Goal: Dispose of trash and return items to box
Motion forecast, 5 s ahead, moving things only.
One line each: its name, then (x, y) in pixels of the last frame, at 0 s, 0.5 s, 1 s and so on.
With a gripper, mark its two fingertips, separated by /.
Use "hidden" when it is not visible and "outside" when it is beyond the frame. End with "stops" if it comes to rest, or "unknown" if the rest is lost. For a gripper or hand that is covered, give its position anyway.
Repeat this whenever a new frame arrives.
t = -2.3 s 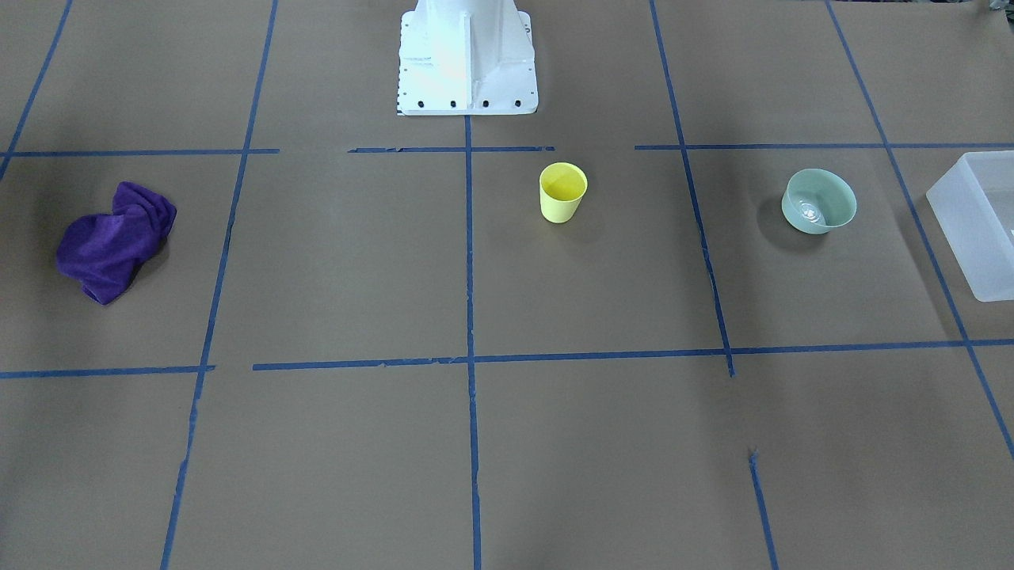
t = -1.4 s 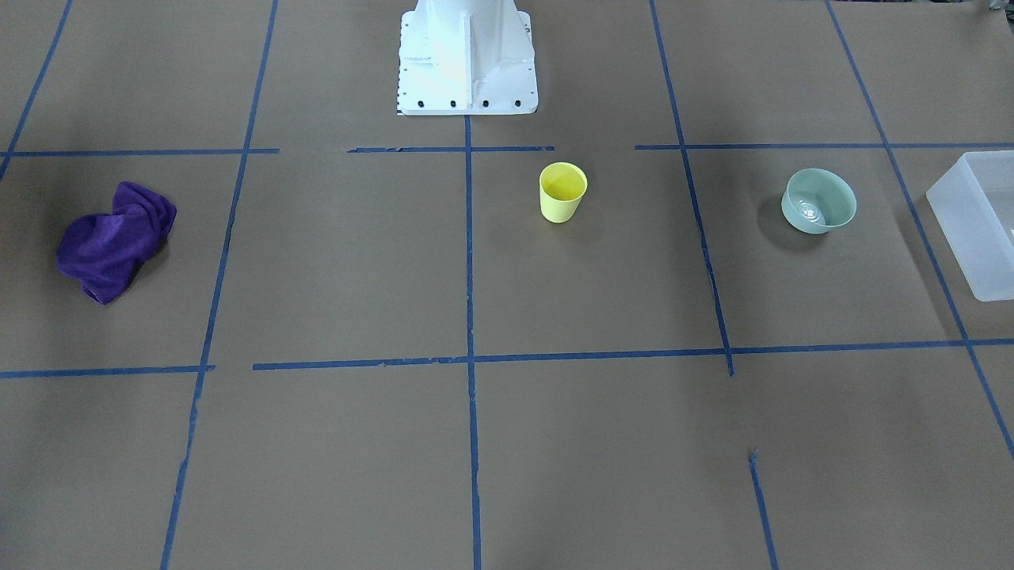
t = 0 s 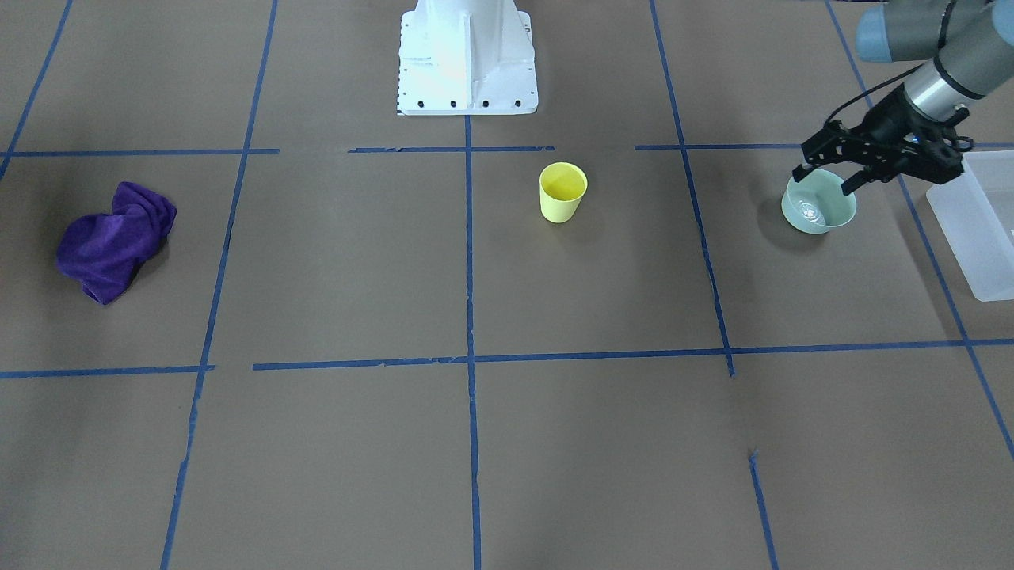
yellow cup: (562, 192) (562, 192) (562, 192) (562, 192) (562, 192) (562, 192) (561, 193) (602, 193) (666, 192) (731, 192) hidden
robot's left gripper: (844, 193)/(798, 181) (688, 190)/(642, 186) (632, 196)/(581, 196) (611, 179)/(560, 177) (608, 178)/(559, 176) (607, 186)/(561, 184) (602, 197)/(567, 196) (579, 200)/(577, 200) (588, 196)/(586, 196) (716, 196)/(713, 196) (901, 205)/(898, 205)

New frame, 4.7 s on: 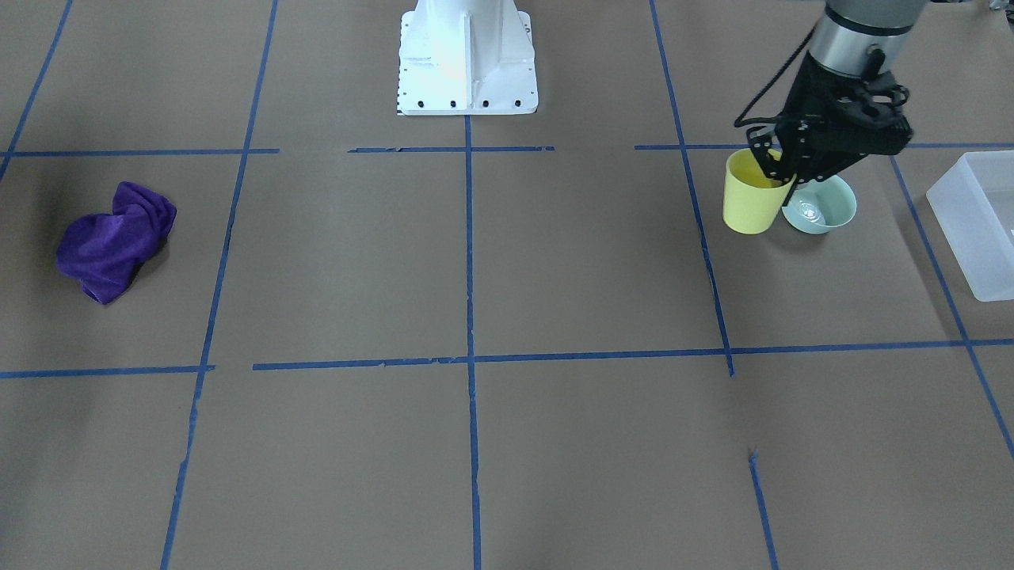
yellow cup: (756, 192) hidden hidden hidden hidden (1012, 233) stops
purple cloth: (114, 241) (114, 241) (114, 241) (114, 241) (114, 241) (114, 241) (114, 241) (114, 241) (114, 241) (114, 241) (84, 236)
robot's left gripper: (778, 202)/(775, 202) (999, 208)/(995, 208) outside outside outside outside outside outside outside outside outside
robot's right gripper: outside outside outside outside (4, 253)/outside (6, 253)/outside (40, 245)/outside (131, 214)/(75, 220) (154, 217)/(105, 213) (158, 231)/(123, 226) (147, 231)/(143, 230)

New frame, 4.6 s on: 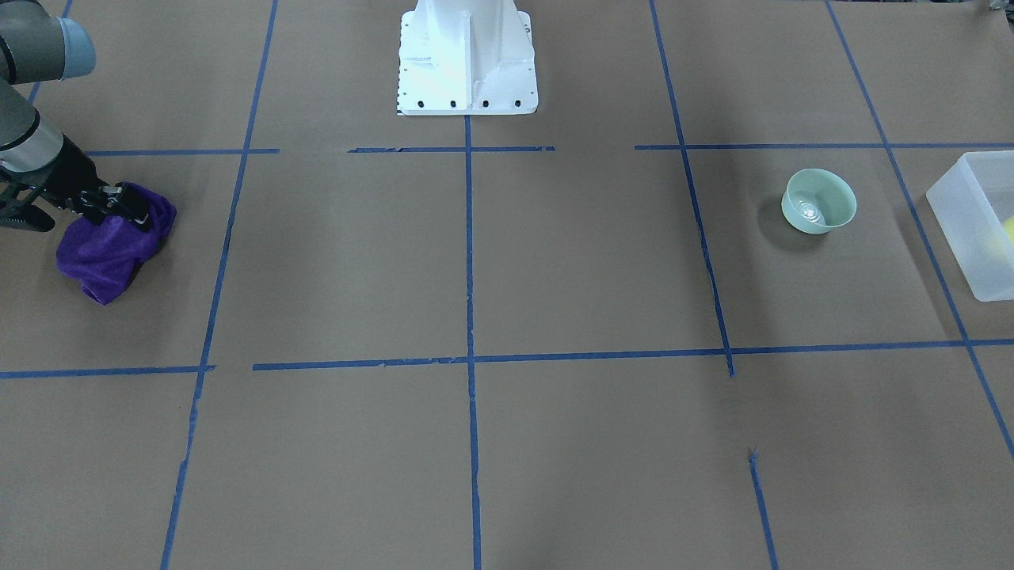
purple cloth: (114, 241) (80, 235) (45, 230) (19, 226) hidden hidden hidden hidden hidden hidden hidden
robot's left gripper: outside outside outside outside/(967, 218) (975, 224)/(919, 218) (914, 214)/(862, 206) (881, 210)/(832, 201) (865, 208)/(817, 199) (864, 209)/(817, 199) (861, 209)/(817, 200) (838, 208)/(835, 207)
robot's right gripper: (157, 232)/(125, 227) (147, 230)/(145, 229) (97, 214)/(95, 214) outside outside outside outside outside outside outside outside

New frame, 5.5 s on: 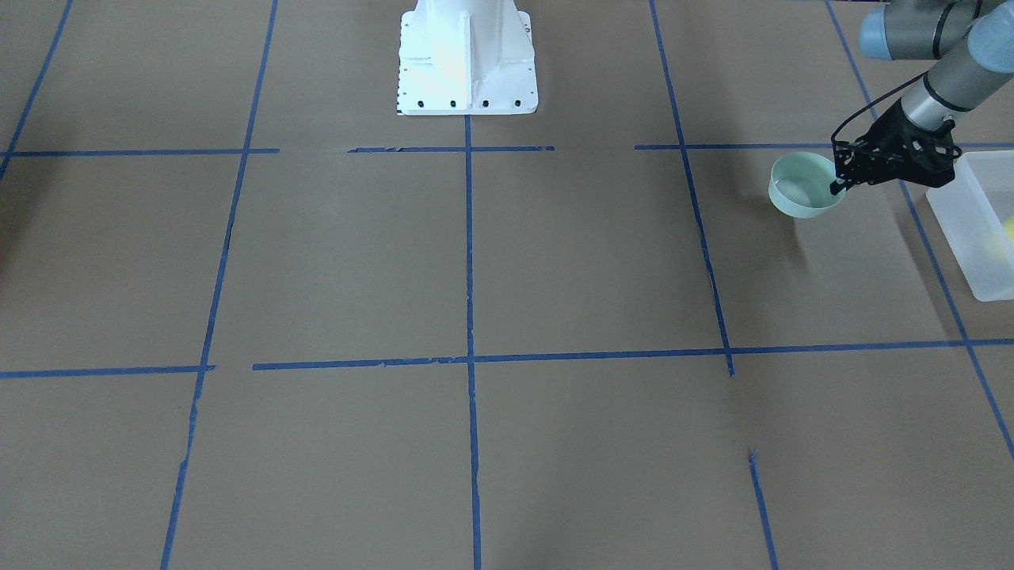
robot's left gripper: (837, 193)/(835, 193) (881, 164)/(880, 164) (983, 179)/(982, 179) outside outside outside outside outside outside outside outside

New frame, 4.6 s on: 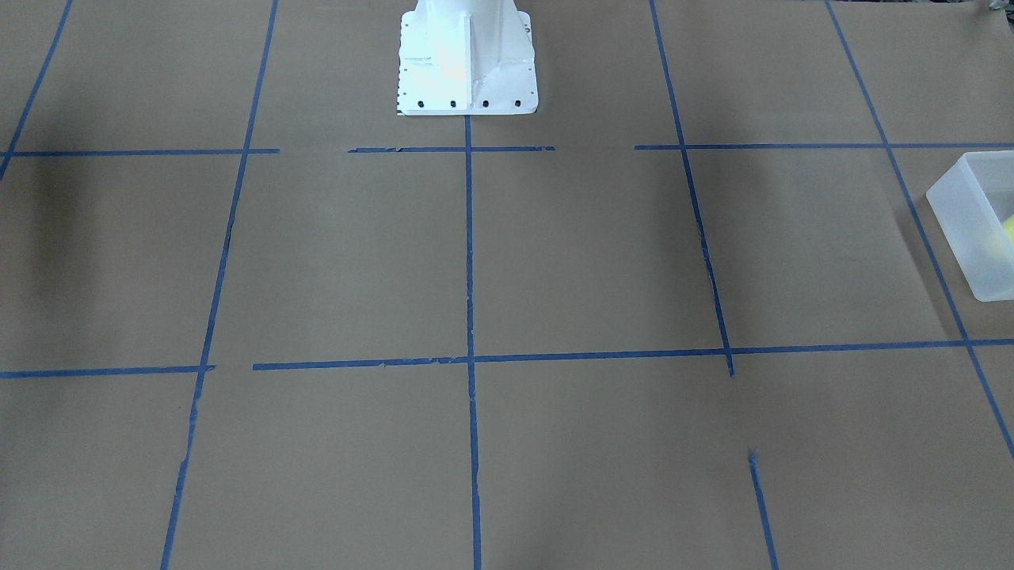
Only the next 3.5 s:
robot's left gripper: outside outside/(1009, 160) outside/(959, 151) outside/(956, 150) outside/(960, 150) outside/(976, 143) stops

